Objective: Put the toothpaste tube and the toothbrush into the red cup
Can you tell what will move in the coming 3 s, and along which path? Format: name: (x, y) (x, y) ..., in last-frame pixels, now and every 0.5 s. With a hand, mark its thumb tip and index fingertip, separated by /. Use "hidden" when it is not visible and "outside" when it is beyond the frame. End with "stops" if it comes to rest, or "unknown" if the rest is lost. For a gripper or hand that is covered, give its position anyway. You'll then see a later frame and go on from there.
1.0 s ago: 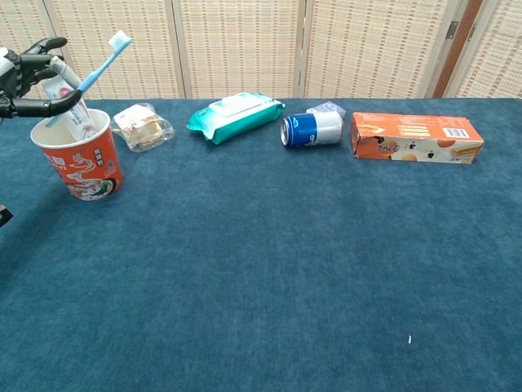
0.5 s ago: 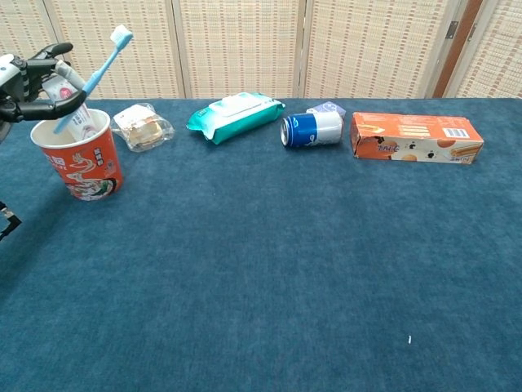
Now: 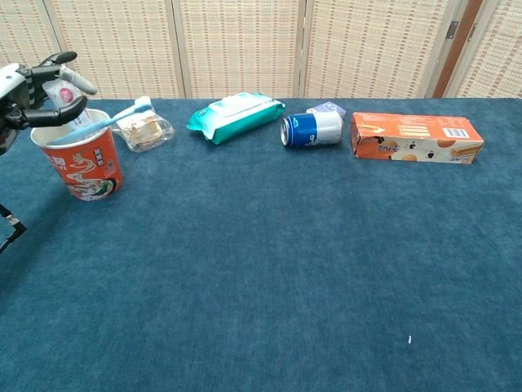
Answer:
light blue toothbrush: (101, 124) (103, 131) (99, 131) (91, 126) (98, 129) stops
white toothpaste tube: (73, 114) (73, 114) (70, 114) (44, 119) stops
five-fingered robot hand: (86, 99)/(95, 91) (86, 99)/(97, 89) (90, 87)/(103, 75) (75, 76)/(90, 61) (50, 88)/(69, 61) (20, 101)/(44, 49) outside

